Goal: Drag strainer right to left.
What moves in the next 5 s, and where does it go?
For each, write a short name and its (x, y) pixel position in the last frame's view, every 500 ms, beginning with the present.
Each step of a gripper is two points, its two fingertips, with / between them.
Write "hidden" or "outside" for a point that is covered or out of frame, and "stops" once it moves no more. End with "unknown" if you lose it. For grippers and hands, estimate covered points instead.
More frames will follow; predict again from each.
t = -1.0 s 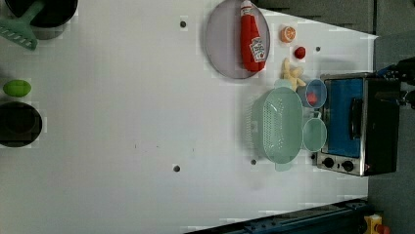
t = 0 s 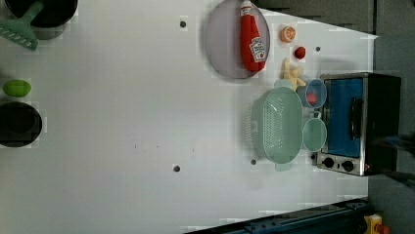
green oval strainer: (278, 125) (278, 125) (277, 125) (276, 125) (271, 124) (261, 121) (247, 121) (230, 123) (209, 120) (190, 118) (177, 119)
black two-finger gripper: (374, 141)/(372, 171) (293, 132)/(304, 158) (275, 113)/(280, 140) (264, 114)/(266, 141) (258, 112)/(259, 139) (247, 109)/(248, 137) (231, 109)/(231, 140) (211, 112)/(212, 145) (188, 110)/(189, 145) (165, 108)/(167, 142) (149, 107)/(149, 141)

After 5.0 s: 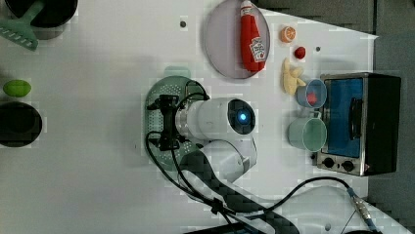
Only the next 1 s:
green oval strainer: (176, 119) (164, 119) (158, 123)
black two-finger gripper: (147, 107)/(147, 141) (134, 110)/(137, 143) (143, 120)/(152, 154)

